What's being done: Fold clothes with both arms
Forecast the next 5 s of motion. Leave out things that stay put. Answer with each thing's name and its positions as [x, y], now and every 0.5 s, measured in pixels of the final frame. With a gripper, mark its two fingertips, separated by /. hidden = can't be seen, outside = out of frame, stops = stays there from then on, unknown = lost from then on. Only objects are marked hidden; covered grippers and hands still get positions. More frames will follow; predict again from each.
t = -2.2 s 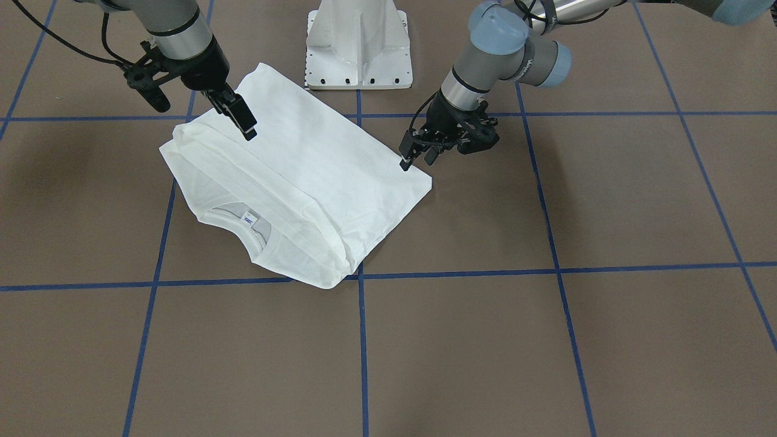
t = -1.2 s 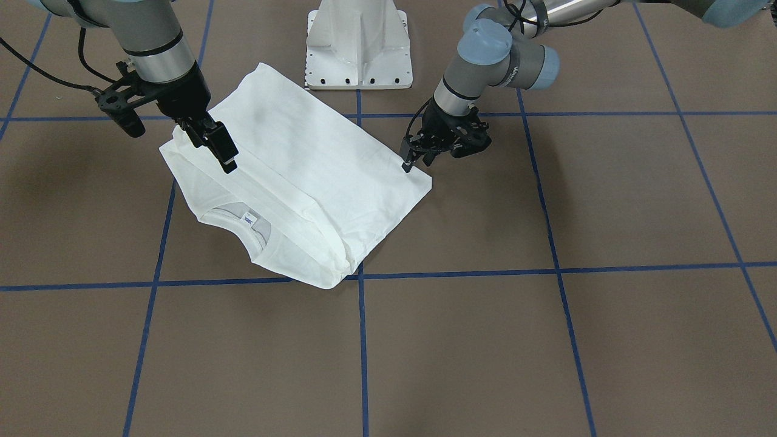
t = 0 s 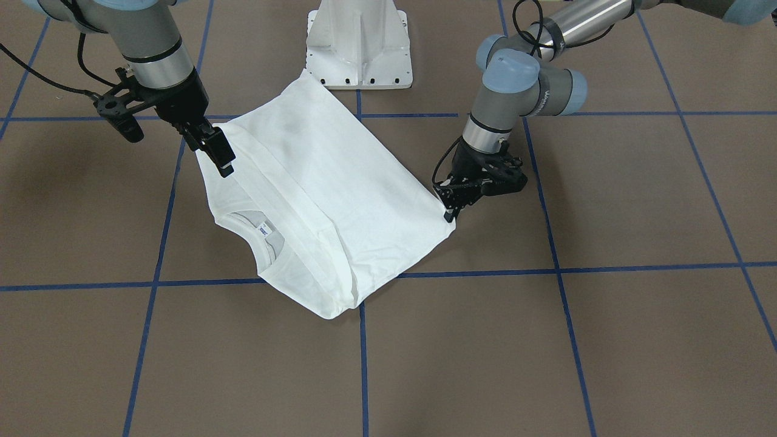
white T-shirt: [323, 199] [351, 244] [370, 275] stops
robot's left gripper: [449, 221]/[448, 221] [464, 327]/[463, 327] [466, 381]/[465, 381] [486, 320]/[456, 322] [503, 239]/[473, 236] [518, 231]/[489, 230] [524, 231]/[495, 230] [525, 229]/[496, 229] [522, 223]/[493, 222] [519, 218]/[490, 216] [519, 216]/[490, 214]
robot's right gripper: [228, 174]/[199, 151] [231, 175]/[202, 152] [243, 176]/[213, 154] [286, 170]/[249, 155] [323, 168]/[280, 168] [350, 166]/[310, 177] [353, 157]/[316, 169] [338, 158]/[303, 170] [292, 149]/[255, 161] [299, 140]/[261, 153] [344, 158]/[309, 172]

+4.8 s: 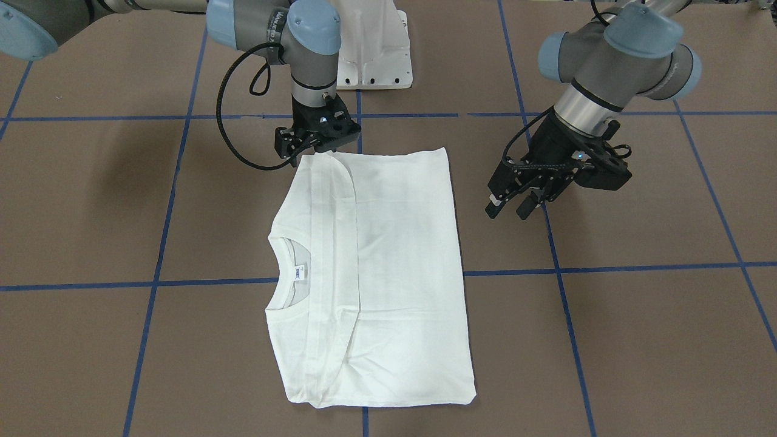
robot's left gripper: [519, 217]/[490, 215] [521, 213]/[492, 211] [523, 210]/[495, 208] [522, 209]/[494, 208] [520, 208]/[493, 207] [518, 206]/[491, 205] [518, 204]/[491, 203] [518, 201]/[491, 199] [518, 197]/[491, 195] stops
robot's right gripper: [332, 151]/[296, 165] [349, 165]/[321, 176] [347, 164]/[325, 173] [336, 167]/[336, 167] [312, 160]/[312, 160] [302, 158]/[298, 159] [288, 146]/[262, 155] [302, 151]/[263, 164] [325, 188]/[285, 200] [333, 225]/[292, 238] [300, 243]/[259, 257]

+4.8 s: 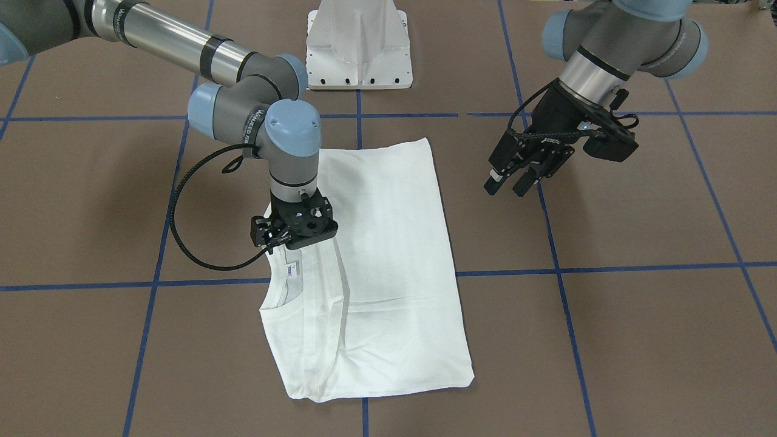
robot's left gripper: [516, 194]/[489, 191] [515, 192]/[488, 189] [520, 186]/[493, 183] [520, 185]/[493, 182] [520, 184]/[492, 180] [518, 179]/[490, 174] stops
robot's right gripper: [312, 239]/[271, 252] [296, 244]/[252, 259] [333, 237]/[290, 251] [339, 232]/[299, 245] [323, 239]/[282, 251] [287, 235]/[244, 248] [298, 202]/[253, 204] [316, 173]/[282, 158] [312, 163]/[286, 143] [308, 161]/[284, 143] [303, 166]/[283, 151]

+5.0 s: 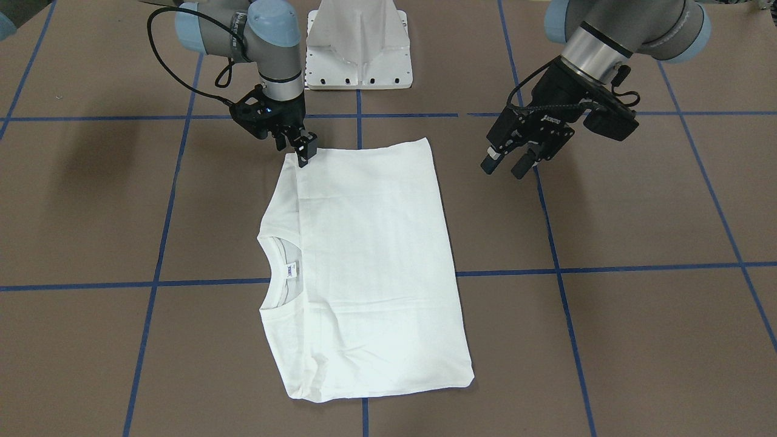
white T-shirt: [364, 272] [364, 272] [364, 272] [364, 272] [359, 263] [354, 255] [351, 250] [351, 250] [351, 244] [352, 233] [352, 221]
robot's left gripper: [514, 176]/[486, 171] [514, 176]/[486, 170] [514, 175]/[485, 169] [513, 174]/[485, 169] [494, 166]/[468, 163] [428, 128]/[406, 132] [428, 122]/[407, 130] [425, 123]/[406, 130] [417, 127]/[412, 129] [413, 124]/[413, 124] [403, 87]/[403, 88]
robot's right gripper: [303, 166]/[283, 151] [302, 169]/[282, 154] [305, 169]/[287, 155] [299, 164]/[298, 163] [299, 153]/[297, 152] [294, 136]/[292, 135] [291, 134]/[290, 133] [292, 133]/[290, 132] [292, 133]/[290, 132] [293, 131]/[291, 130] [298, 110]/[296, 109]

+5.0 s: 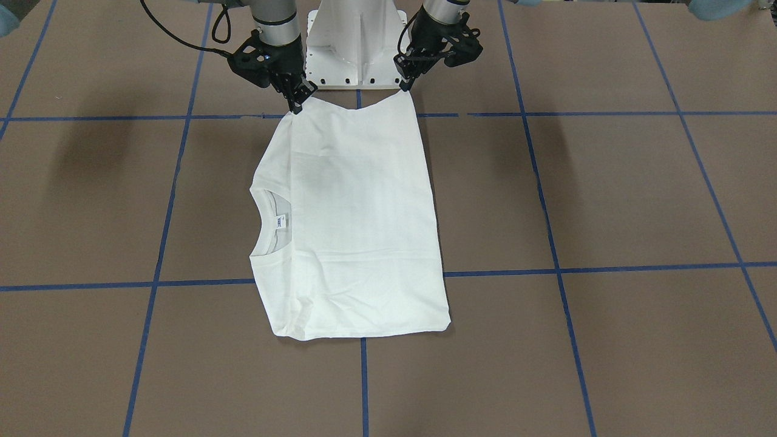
white T-shirt: [352, 222] [351, 200] [351, 213] [351, 230] [351, 246] stops
robot's left gripper: [403, 90]/[403, 90] [400, 67]/[400, 67] [419, 117]/[418, 117] [432, 182]/[432, 182] [436, 230]/[436, 230] [486, 281]/[463, 288] [512, 272]/[472, 278] [564, 236]/[520, 227] [722, 224]/[668, 207] outside outside
robot's right gripper: [298, 112]/[296, 111] [290, 93]/[289, 92] [285, 135]/[283, 134] [291, 200]/[289, 198] [296, 260]/[294, 258] [266, 319]/[246, 311] [224, 327]/[178, 314] [125, 298]/[78, 289] outside outside outside

